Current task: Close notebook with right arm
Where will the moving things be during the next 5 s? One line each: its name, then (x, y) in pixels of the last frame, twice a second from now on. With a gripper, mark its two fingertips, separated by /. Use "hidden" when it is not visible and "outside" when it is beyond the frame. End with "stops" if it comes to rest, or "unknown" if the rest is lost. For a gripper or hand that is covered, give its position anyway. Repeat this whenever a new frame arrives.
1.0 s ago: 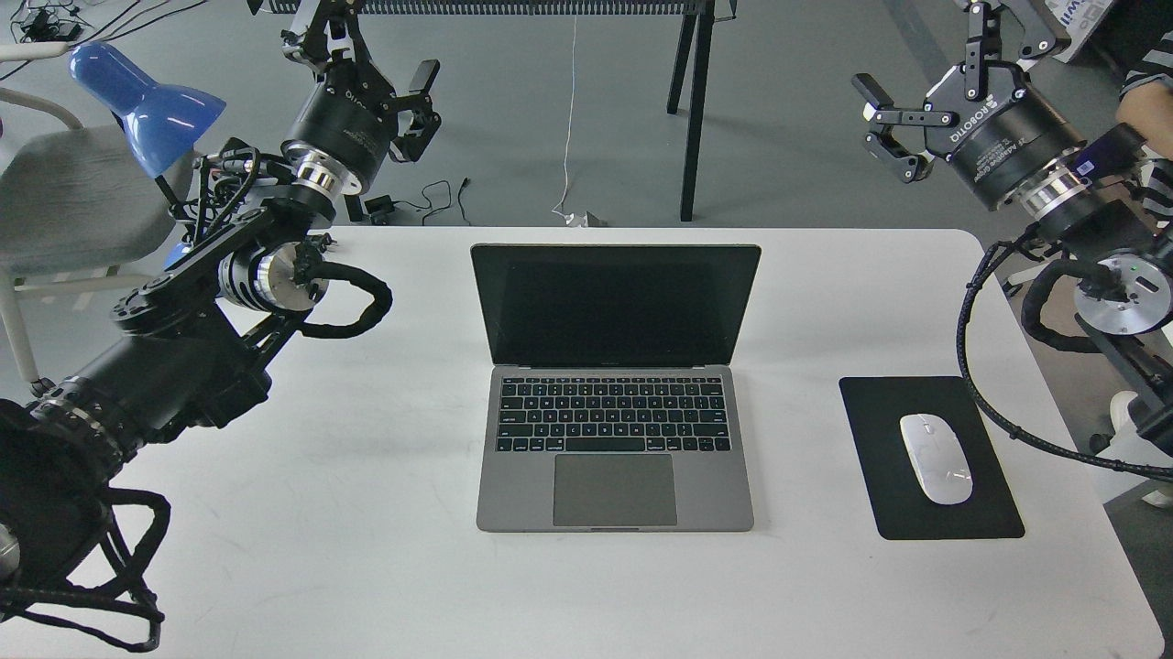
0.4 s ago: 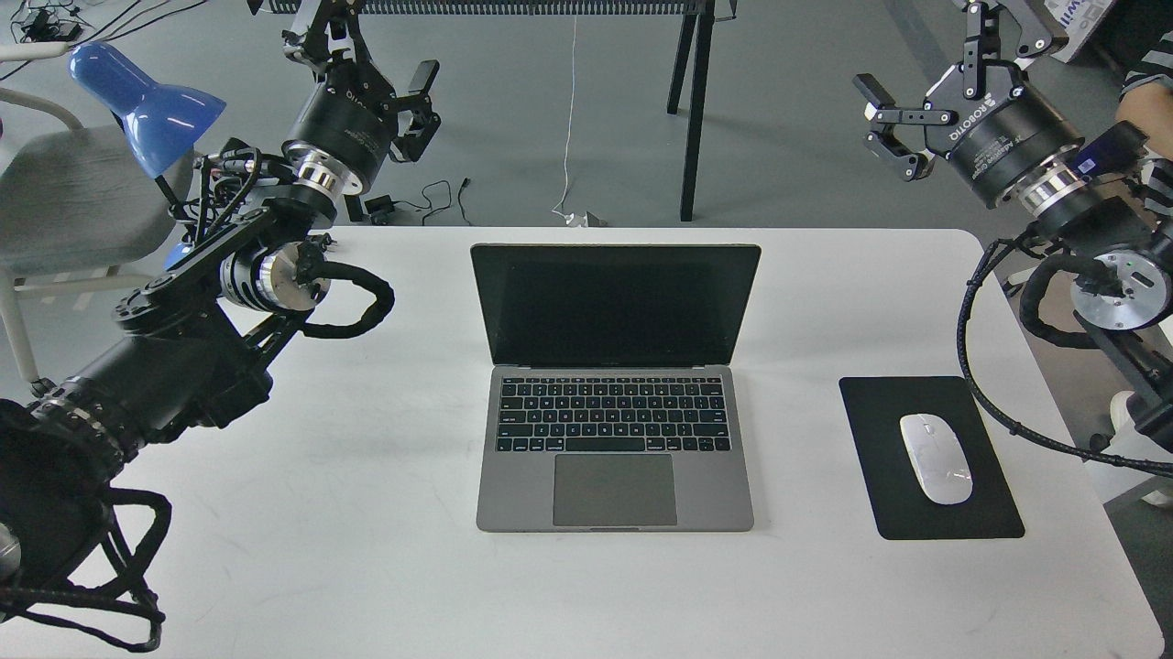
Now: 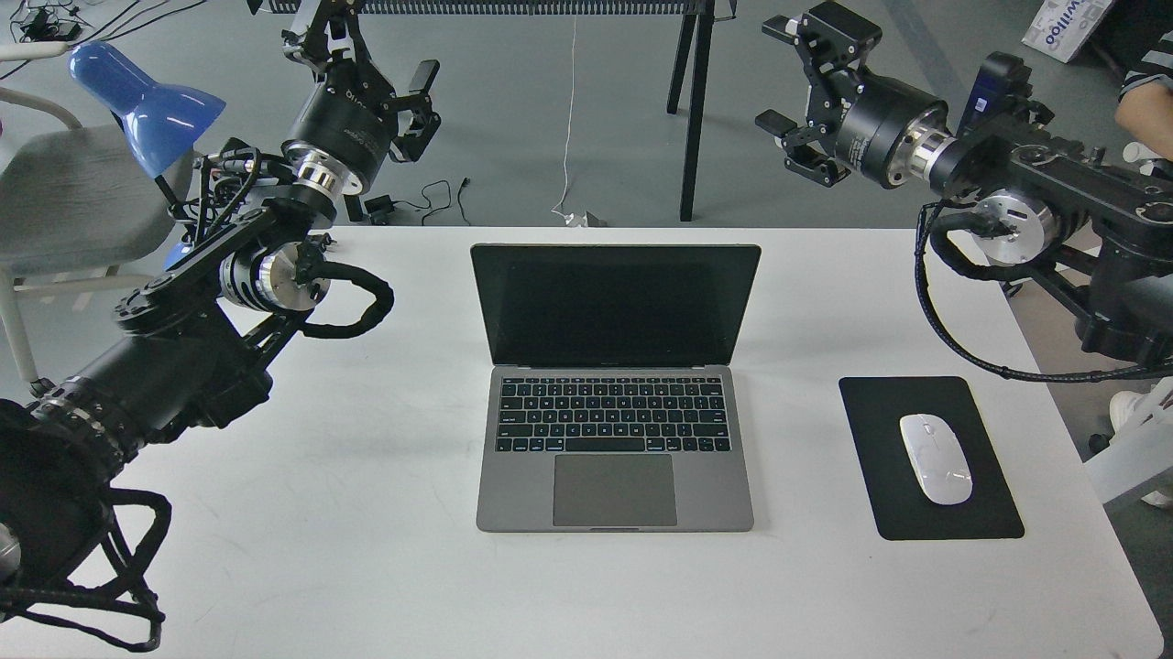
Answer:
gray laptop: (616, 386) (616, 386) (616, 387) (616, 390) (616, 413) (616, 439) (616, 445) stops
robot's right gripper: (768, 27)/(761, 114) (623, 108)/(660, 168) (588, 160)/(636, 206) (582, 179)/(631, 222) (531, 235)/(583, 276) (536, 287)/(587, 330) (552, 339)/(602, 381) (587, 407)/(635, 449) (612, 452)/(659, 492) (614, 457)/(662, 495) (609, 393)/(654, 434)

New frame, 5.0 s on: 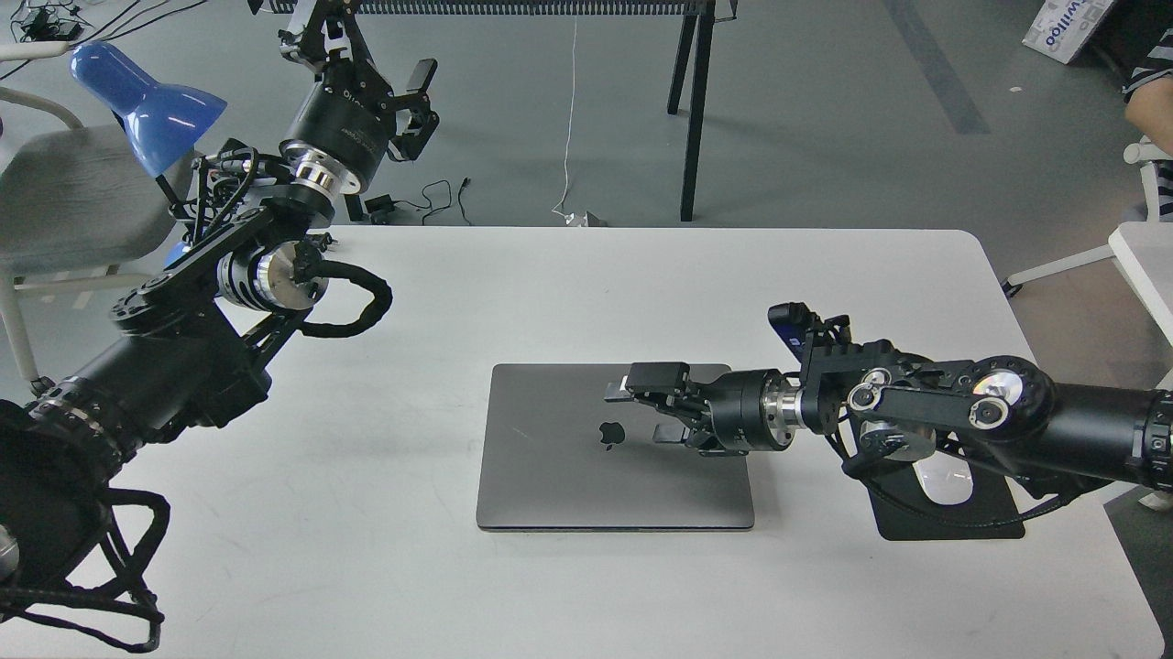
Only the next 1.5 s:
robot's right gripper: (609, 377)/(653, 420) (742, 2)/(734, 90) outside/(813, 42) outside/(806, 60)

